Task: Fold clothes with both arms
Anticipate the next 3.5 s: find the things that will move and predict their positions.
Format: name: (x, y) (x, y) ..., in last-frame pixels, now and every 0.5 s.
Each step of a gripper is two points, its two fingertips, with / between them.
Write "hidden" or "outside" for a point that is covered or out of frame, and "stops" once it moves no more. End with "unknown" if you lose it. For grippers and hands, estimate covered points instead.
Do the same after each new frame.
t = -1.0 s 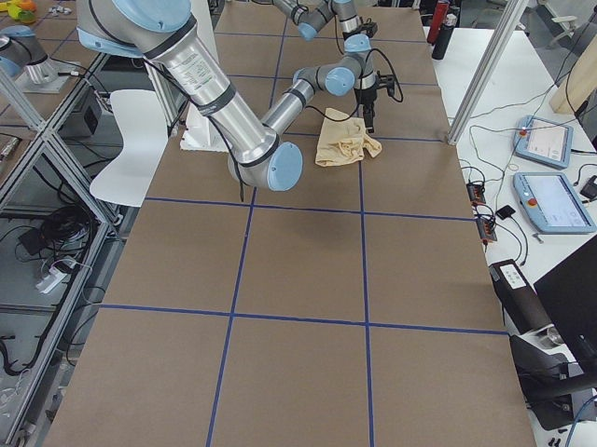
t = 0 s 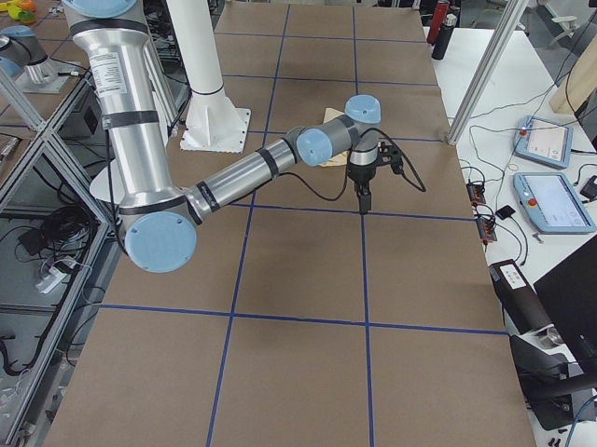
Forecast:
robot's left gripper: outside/(358, 4) outside outside outside stops
robot's right gripper: (357, 192)/(363, 214) (318, 268)/(323, 299) (287, 298)/(285, 333) (292, 292)/(290, 326) stops

